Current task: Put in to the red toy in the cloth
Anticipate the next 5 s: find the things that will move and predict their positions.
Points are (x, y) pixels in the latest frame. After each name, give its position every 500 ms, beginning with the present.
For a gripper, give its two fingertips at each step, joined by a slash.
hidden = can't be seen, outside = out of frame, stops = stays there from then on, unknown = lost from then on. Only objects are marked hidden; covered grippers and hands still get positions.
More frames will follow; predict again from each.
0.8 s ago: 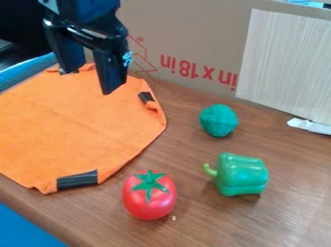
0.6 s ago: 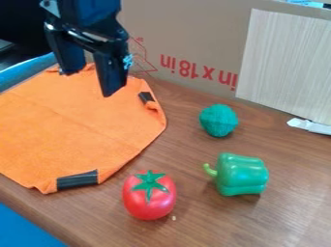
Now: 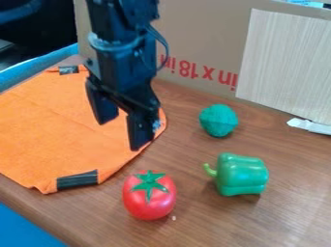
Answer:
red toy tomato: (149, 195) (149, 195) (149, 196) (149, 196) (149, 197) (149, 199) (145, 157) (128, 122) (115, 107) (111, 96) (111, 92)
black robot gripper: (108, 121)/(143, 146) (123, 149)/(153, 177) (132, 163)/(153, 182) (140, 176)/(153, 188) (145, 185)/(152, 192) (145, 185)/(151, 192) (138, 146)/(144, 151) (121, 112)/(127, 114) (108, 98)/(114, 99) (103, 88)/(109, 89) (104, 84)/(110, 85)

